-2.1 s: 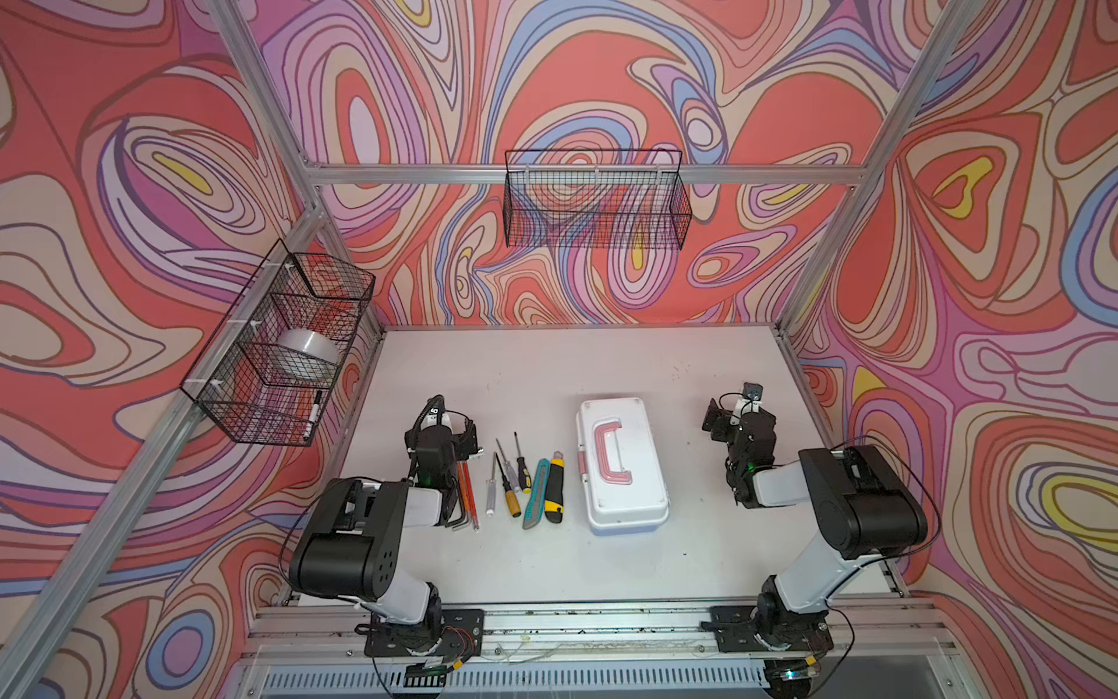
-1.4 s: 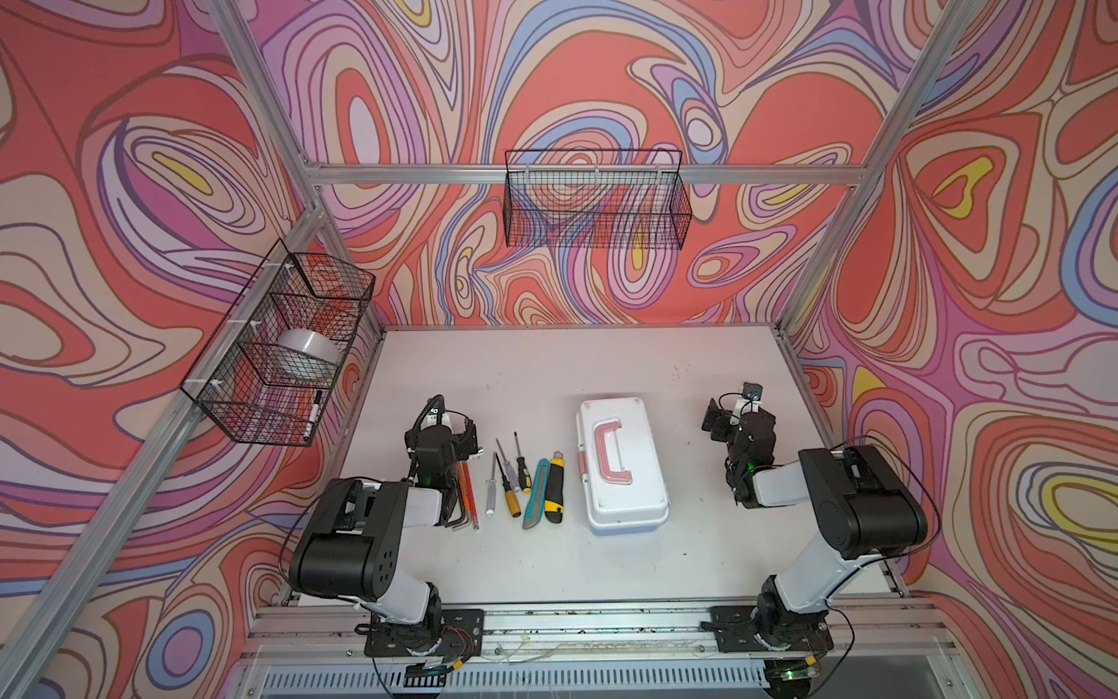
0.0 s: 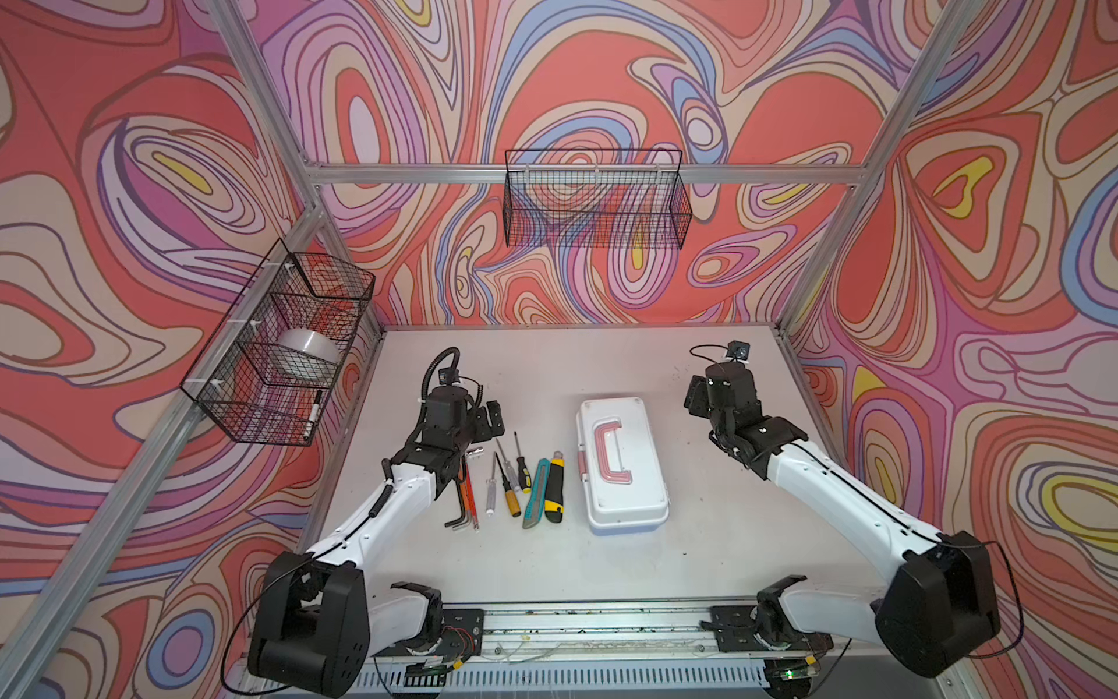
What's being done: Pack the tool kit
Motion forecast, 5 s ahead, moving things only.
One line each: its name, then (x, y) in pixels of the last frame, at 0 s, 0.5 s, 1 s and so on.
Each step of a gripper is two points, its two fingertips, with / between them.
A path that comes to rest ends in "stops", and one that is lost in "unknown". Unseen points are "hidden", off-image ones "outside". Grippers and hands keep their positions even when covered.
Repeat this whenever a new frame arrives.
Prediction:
robot's left gripper: (458, 415)/(498, 408) (495, 431)/(532, 427) (509, 440)/(545, 436) (524, 452)/(559, 449) (533, 454)/(567, 451) (540, 452)/(574, 450) (545, 454)/(579, 452) (550, 446)/(583, 445) (560, 456)/(586, 453) (569, 451)/(592, 447) (588, 443)/(600, 438)
robot's right gripper: (694, 381)/(729, 389) (649, 411)/(669, 413) (598, 446)/(620, 448) (590, 450)/(610, 453) (585, 453)/(604, 458) (581, 456)/(596, 463) (592, 457)/(596, 460) (610, 455)/(611, 457) (630, 439)/(629, 442) stops

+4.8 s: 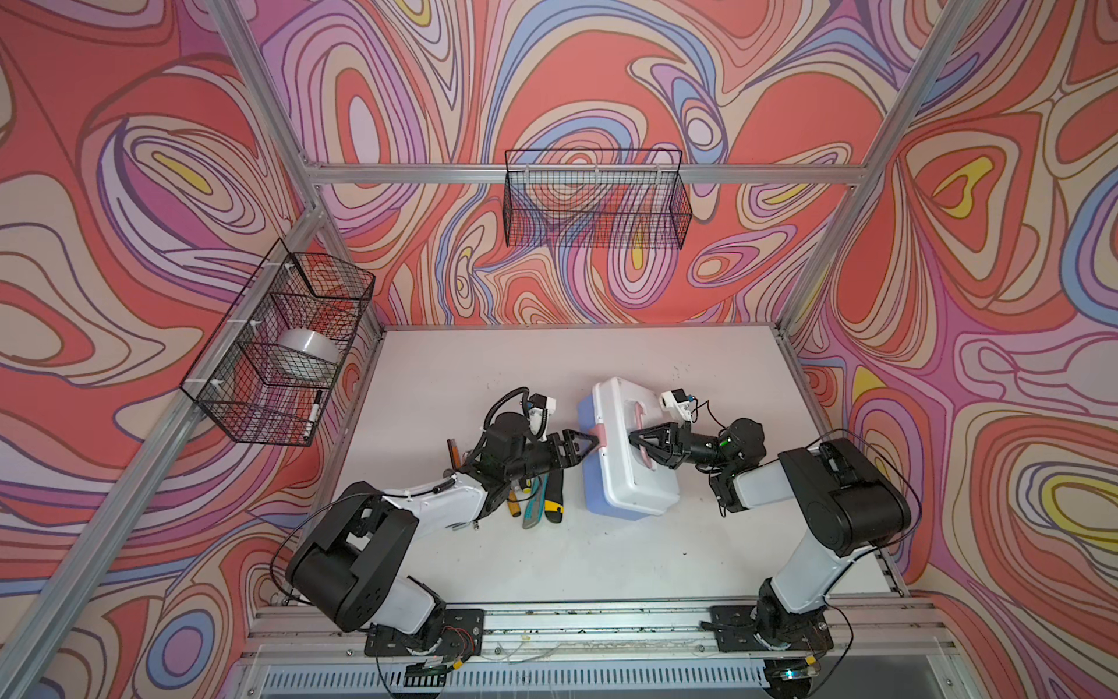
robot's left gripper: (580, 447)/(597, 442) (593, 436)/(599, 431) (595, 434)/(600, 429) (581, 433)/(591, 425) (572, 438)/(589, 431) (572, 441)/(591, 435) (581, 428)/(599, 423) (596, 418)/(613, 412) (600, 414)/(617, 407) (612, 404)/(630, 398) (635, 393)/(653, 387)
robot's right gripper: (631, 436)/(630, 439) (632, 432)/(631, 435) (629, 429)/(628, 432) (627, 426)/(628, 428) (626, 426)/(627, 429) (622, 425)/(623, 428) (620, 422)/(620, 425) (620, 424)/(620, 428) (620, 415)/(622, 425) (635, 416)/(650, 423) (672, 411)/(697, 416)

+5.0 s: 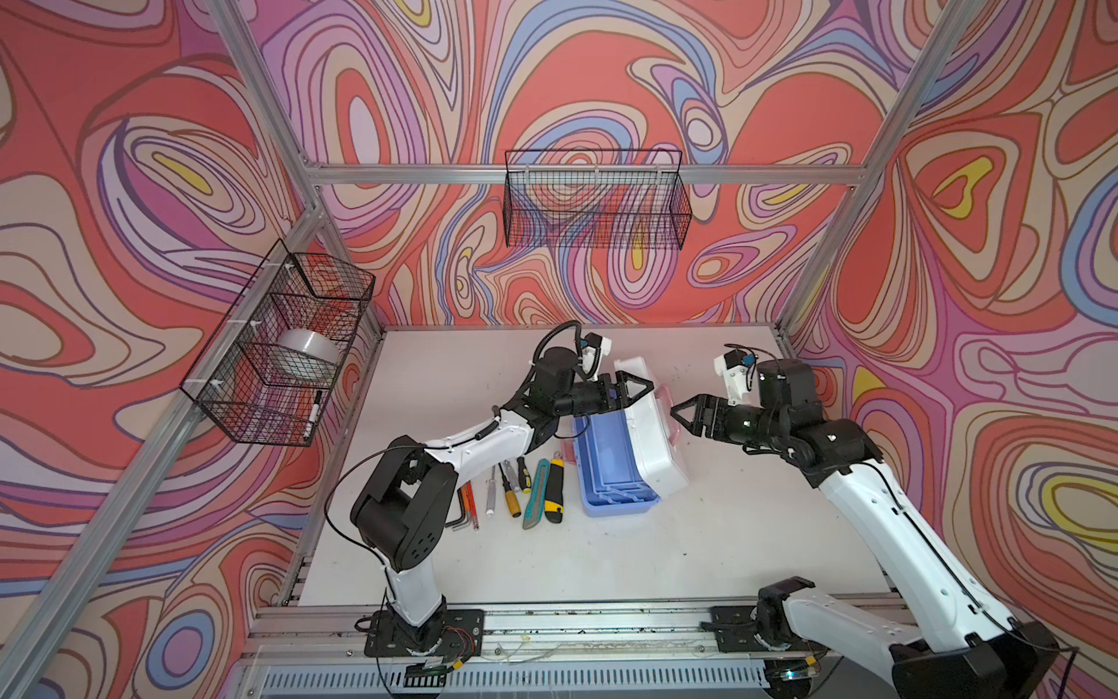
blue toolbox with white lid: (632, 442) (642, 445) (651, 448) (658, 448) stops
red hex key: (470, 488) (470, 488) (470, 488) (470, 488) (470, 488) (470, 488) (470, 487) (475, 486) (480, 483) (482, 481) (516, 465)
robot's left gripper: (635, 393)/(653, 387) (669, 389)/(692, 385) (673, 364)/(703, 364) (569, 394)/(609, 395) (475, 452)/(510, 444) (468, 467)/(488, 461) (465, 483)/(484, 474) (470, 481)/(485, 474) (478, 471)/(481, 470) (476, 472)/(478, 471) (496, 445)/(498, 445)
robot's right gripper: (672, 411)/(697, 416) (691, 416)/(720, 422) (699, 419)/(730, 425) (683, 432)/(708, 435) (644, 442)/(664, 441) (627, 447)/(644, 446) stops

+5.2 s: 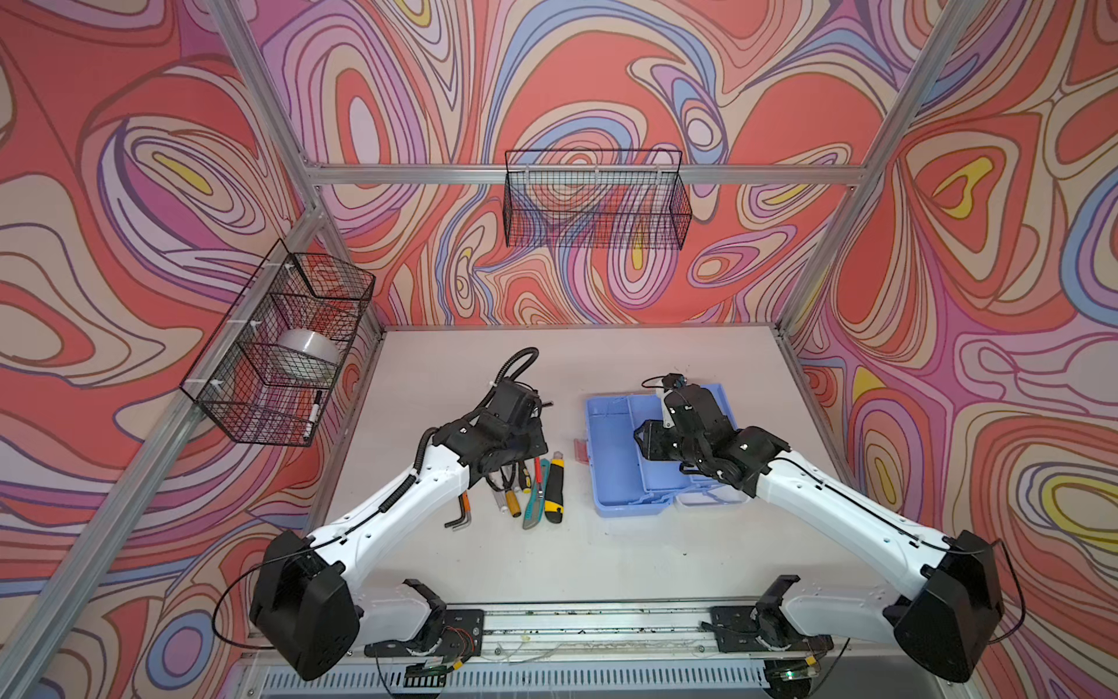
red hex key: (531, 458) (596, 459) (616, 456) (614, 463) stops
robot's left gripper: (535, 439)/(536, 438) (598, 443)/(600, 442) (612, 440)/(614, 440) (610, 449)/(614, 448) (607, 446)/(624, 443) (550, 421)/(577, 417) (438, 465)/(465, 447) (431, 485)/(448, 461) (419, 492)/(438, 465) (408, 498)/(428, 469) (408, 498)/(428, 469)
robot's right gripper: (635, 433)/(652, 434) (661, 419)/(679, 422) (664, 428)/(683, 430) (660, 434)/(678, 437) (654, 436)/(672, 438) (635, 418)/(654, 418) (544, 453)/(560, 447) (473, 484)/(487, 477) (464, 490)/(477, 483) stops

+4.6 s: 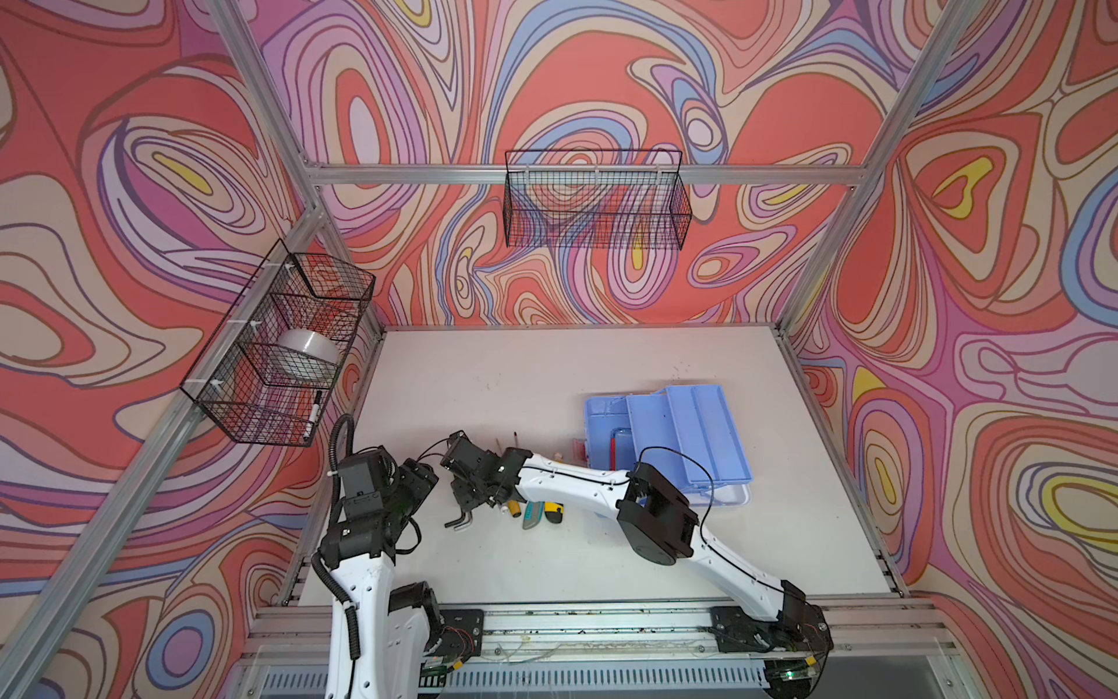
orange hex key: (459, 484) (464, 482) (467, 481) (472, 479) (483, 471) (517, 452) (578, 437) (606, 442) (606, 456) stops
robot's left gripper: (408, 498)/(428, 469) (408, 498)/(428, 469) (410, 497)/(429, 469) (414, 498)/(433, 471) (420, 492)/(439, 467) (437, 485)/(458, 462) (480, 461)/(509, 451) (475, 460)/(505, 449) (470, 463)/(500, 453) (460, 471)/(492, 459) (448, 488)/(469, 477)
robot's right gripper: (461, 491)/(474, 484) (466, 485)/(477, 479) (472, 483)/(479, 479) (474, 482)/(476, 481) (485, 481)/(488, 480) (508, 459)/(511, 458) (595, 433)/(598, 433) (612, 448)/(615, 448) (612, 458)/(615, 457) (602, 455)/(616, 454) (604, 421)/(615, 421)

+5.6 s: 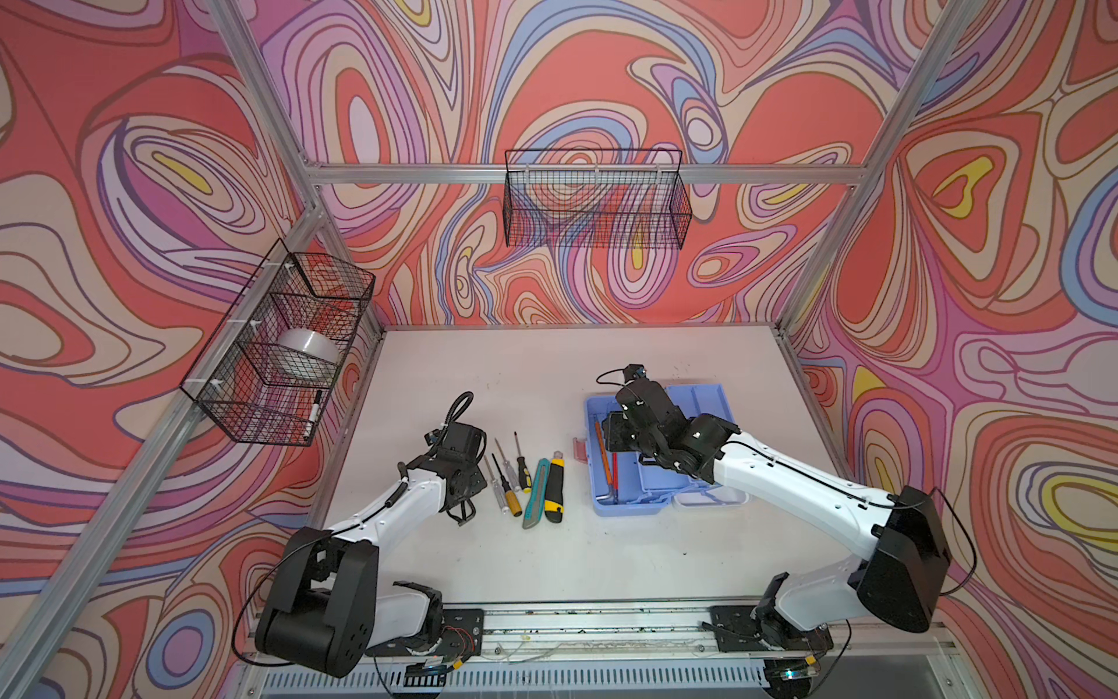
black hex key: (461, 489) (461, 489) (462, 488) (466, 488) (489, 476) (541, 459) (590, 455) (606, 461) stops
robot's left gripper: (456, 490)/(467, 484) (458, 491)/(465, 487) (464, 486)/(466, 484) (469, 484)/(470, 483) (486, 466)/(486, 466) (548, 439)/(549, 439) (613, 444)/(614, 444) (615, 455)/(615, 455) (614, 461)/(622, 459) (618, 451)/(630, 447) (599, 434)/(620, 431)
robot's right gripper: (603, 424)/(615, 423) (603, 423)/(614, 423) (601, 427)/(612, 427) (601, 428)/(612, 428) (606, 424)/(618, 424) (633, 411)/(645, 412) (653, 418)/(665, 420) (660, 424)/(672, 426) (659, 426)/(672, 428) stops

